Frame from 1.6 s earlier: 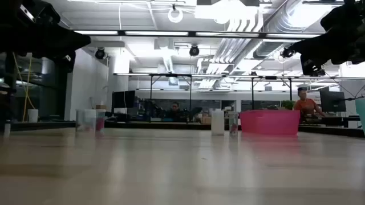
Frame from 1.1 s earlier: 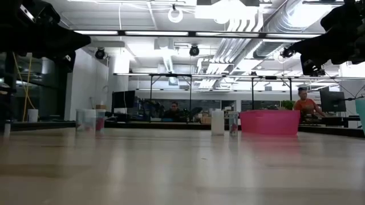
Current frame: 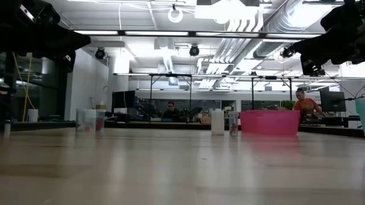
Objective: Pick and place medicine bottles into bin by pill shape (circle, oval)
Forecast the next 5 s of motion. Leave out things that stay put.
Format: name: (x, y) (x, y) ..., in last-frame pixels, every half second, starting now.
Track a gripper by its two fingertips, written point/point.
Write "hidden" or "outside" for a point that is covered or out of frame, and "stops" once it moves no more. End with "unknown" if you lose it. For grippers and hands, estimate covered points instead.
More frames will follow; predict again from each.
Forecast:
robot's left gripper: (93, 42)/(93, 42) (93, 42)/(93, 42) (93, 41)/(93, 41) (93, 41)/(93, 41) (93, 42)/(93, 42) (93, 42)/(93, 42) (93, 41)/(93, 41) (93, 42)/(93, 42) (89, 3)/(89, 3) (107, 28)/(110, 23) (90, 79)/(102, 73)

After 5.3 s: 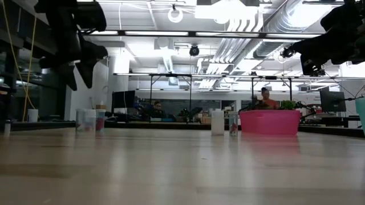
robot's left gripper: (75, 90)/(89, 88) (76, 101)/(90, 101) (76, 110)/(91, 111) (79, 111)/(89, 111) (79, 111)/(88, 111) (79, 111)/(88, 111) (79, 111)/(88, 111) (79, 111)/(88, 111) (78, 111)/(90, 111) (77, 115)/(88, 116) (80, 115)/(85, 115)

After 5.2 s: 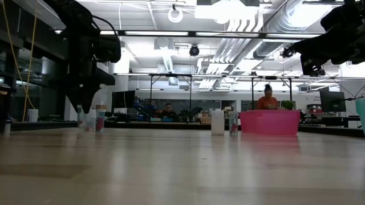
clear bottle with green pills: (82, 117) (82, 76) (131, 30) (150, 33) (169, 37) (170, 33) (171, 32) (172, 34) (175, 30) (175, 30) (179, 27)
robot's left gripper: (80, 112)/(85, 112) (81, 74)/(86, 70) (129, 32)/(131, 24) (159, 32)/(161, 24) (172, 37)/(173, 30) (167, 35)/(168, 28) (170, 32)/(170, 26) (170, 34)/(171, 29) (173, 30)/(173, 25) (173, 30)/(173, 25) (171, 30)/(172, 21)
robot's right gripper: (293, 48)/(293, 48) (293, 48)/(293, 48) (291, 43)/(291, 43) (287, 17)/(287, 17) (250, 5)/(250, 7) (214, 1)/(216, 21) (182, 25)/(186, 38) (173, 29)/(176, 41) (174, 34)/(176, 40) stops

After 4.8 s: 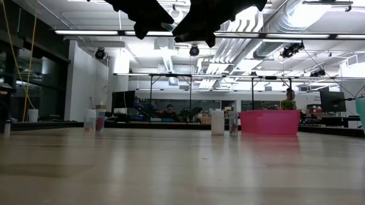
clear bottle with green pills: (175, 30) (185, 23) (232, 30) (250, 69) (268, 108) hidden hidden hidden hidden hidden hidden
robot's left gripper: (173, 30)/(173, 25) (164, 15)/(165, 2) outside outside outside outside outside outside stops
robot's right gripper: (174, 34)/(176, 39) (187, 31)/(188, 35) (231, 35)/(233, 39) (246, 54)/(249, 56) (262, 111)/(268, 112) (264, 121)/(270, 121) (249, 98)/(262, 101) (231, 13)/(233, 28) outside/(232, 15) outside/(232, 14) (223, 34)/(228, 46)

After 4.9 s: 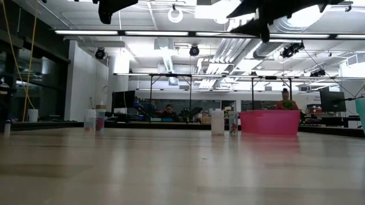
clear bottle with dark and red pills: (233, 124) (233, 124) (233, 124) (233, 124) (233, 120) (233, 117) (228, 97) (202, 11) (225, 43) (248, 74) (265, 103)
robot's right gripper: (225, 20)/(229, 33) (228, 80)/(235, 84) (231, 103)/(241, 105) (229, 108)/(240, 110) (228, 114)/(238, 115) (231, 115)/(237, 116) (228, 90)/(233, 92) outside/(211, 8) outside (254, 44)/(259, 46) (261, 100)/(267, 100)

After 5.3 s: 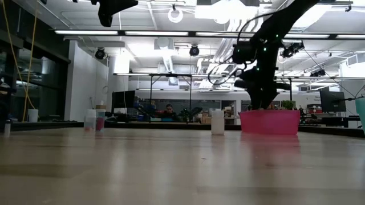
robot's left gripper: (138, 1)/outside (138, 2)/outside (138, 2)/outside (138, 2)/outside (138, 1)/outside (131, 24)/(135, 12) (95, 86)/(105, 84) (97, 105)/(107, 105) (99, 111)/(109, 112) (98, 112)/(105, 113) (102, 111)/(106, 112)
robot's right gripper: (256, 112)/(262, 112) (256, 116)/(262, 116) (251, 101)/(263, 102) (226, 12)/(227, 29) (231, 0)/(229, 18) outside/(229, 18) (230, 4)/(229, 21) (230, 7)/(230, 25) stops

